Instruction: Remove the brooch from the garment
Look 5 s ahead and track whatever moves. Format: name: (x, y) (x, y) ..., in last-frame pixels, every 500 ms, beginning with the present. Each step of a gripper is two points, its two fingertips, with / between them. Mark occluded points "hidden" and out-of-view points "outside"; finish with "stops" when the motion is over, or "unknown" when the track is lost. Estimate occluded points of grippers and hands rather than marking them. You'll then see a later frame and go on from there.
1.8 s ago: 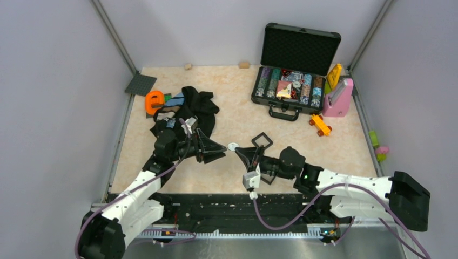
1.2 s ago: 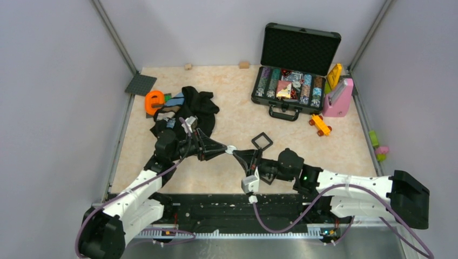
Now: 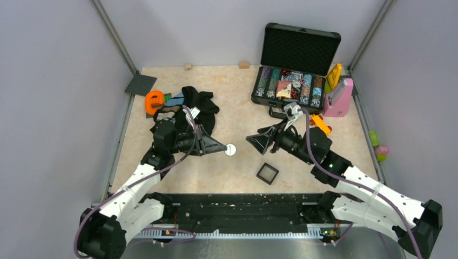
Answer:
round brooch: (230, 150) (228, 143) (227, 141) (227, 141) (227, 141) (227, 142) (227, 141) (227, 138) stops
robot's left gripper: (226, 147)/(226, 147) (221, 140)/(221, 140) (223, 139)/(223, 139) (223, 139)/(223, 139) (223, 139)/(223, 139) (223, 140)/(223, 140) (224, 137)/(224, 137) (223, 134)/(223, 134) (222, 132)/(222, 132) stops
robot's right gripper: (247, 137)/(257, 130) (238, 139)/(242, 134) (232, 140)/(233, 136) (227, 141)/(229, 138) (226, 139)/(227, 136) (225, 139)/(225, 137) (226, 138)/(226, 136) (225, 134)/(225, 133) (224, 132)/(225, 131) stops

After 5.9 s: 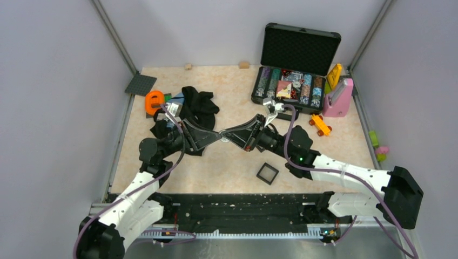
robot's left gripper: (222, 134)/(221, 135) (223, 138)/(222, 139) (223, 140)/(223, 141) (224, 141)/(223, 141) (224, 142)/(224, 142) (225, 142)/(225, 142) (224, 140)/(224, 140) (223, 138)/(223, 138) (223, 138)/(223, 138) (224, 142)/(224, 142) (225, 143)/(225, 143)

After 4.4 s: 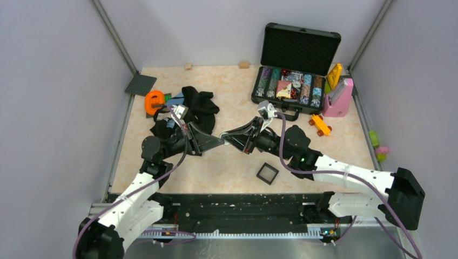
round brooch: (225, 138) (226, 141) (227, 142) (227, 142) (226, 141) (226, 140) (225, 136) (224, 132) (225, 134) (229, 136) (238, 137)
robot's left gripper: (224, 140)/(224, 140) (225, 143)/(225, 143) (225, 144)/(225, 144) (225, 144)/(225, 144) (225, 142)/(225, 142) (225, 142)/(225, 142) (224, 140)/(224, 140) (218, 133)/(218, 133) (222, 137)/(222, 137) (223, 137)/(223, 137) (218, 123)/(228, 147)
robot's right gripper: (222, 136)/(223, 134) (223, 140)/(225, 137) (224, 141)/(226, 138) (225, 141)/(226, 139) (223, 138)/(224, 136) (223, 138)/(224, 136) (225, 141)/(231, 133) (234, 132)/(241, 139) (227, 129)/(231, 138) (228, 133)/(228, 134) (247, 136)/(247, 137)

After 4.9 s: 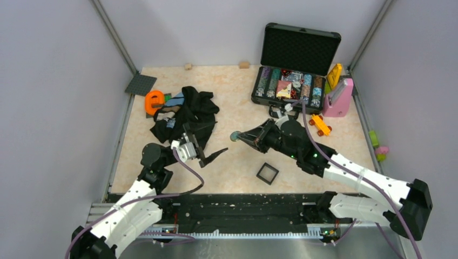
round brooch: (235, 136) (246, 141) (245, 143) (240, 145) (237, 146) (236, 148) (235, 148) (235, 149) (234, 151) (231, 162) (229, 163)
robot's left gripper: (218, 123)/(227, 147) (210, 119)/(223, 133) (215, 127)/(226, 144) (234, 133)/(242, 156) (237, 138)/(242, 156) (237, 140)/(241, 156) (238, 141)/(242, 157) (239, 143)/(241, 154) (236, 145)/(239, 157) (233, 156)/(236, 167) (231, 157)/(234, 167)
robot's right gripper: (239, 135)/(239, 136) (254, 141)/(254, 141) (244, 143)/(244, 143) (241, 146)/(241, 146) (240, 145)/(240, 145) (239, 147)/(239, 147) (238, 146)/(239, 146) (238, 146)/(238, 146) (248, 149)/(258, 147) (267, 158)/(286, 162) (268, 158)/(287, 169)

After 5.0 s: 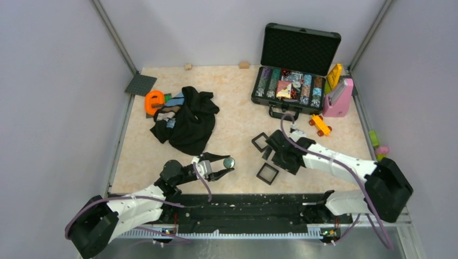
black square display box: (268, 173) (267, 173) (267, 174) (266, 173) (260, 171) (254, 169) (249, 167) (240, 167) (233, 165) stops
robot's right gripper: (266, 158)/(286, 168) (261, 161)/(281, 171) (260, 165)/(279, 174) (260, 166)/(278, 175) (260, 167)/(274, 174) (250, 165)/(262, 165) (248, 163)/(257, 163) (241, 161)/(246, 162) (235, 156)/(238, 159) stops

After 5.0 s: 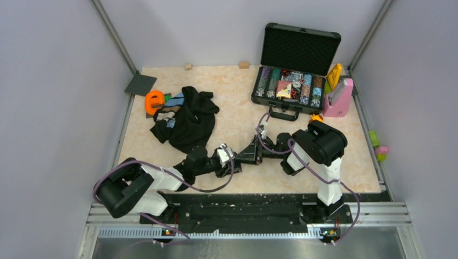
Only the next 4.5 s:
round brooch: hidden hidden (233, 165) (237, 161) (254, 153) (260, 153) stops
black square display box: (233, 165) (233, 165) (233, 165) (237, 160) (254, 153) (260, 153) stops
robot's left gripper: (233, 159)/(237, 167) (232, 157)/(238, 169) (227, 151)/(236, 166) (218, 143)/(230, 157) (213, 141)/(227, 154) (210, 141)/(225, 153) (195, 128)/(215, 135) (159, 125)/(179, 121) (153, 129)/(171, 124) (151, 128)/(170, 122)
robot's right gripper: (235, 157)/(238, 160) (236, 157)/(238, 160) (237, 156)/(239, 159) (238, 153)/(243, 156) (249, 149)/(260, 149) (251, 152)/(268, 149) (265, 132)/(285, 131) (303, 129)/(323, 132) (304, 128)/(325, 129) (305, 124)/(327, 126)

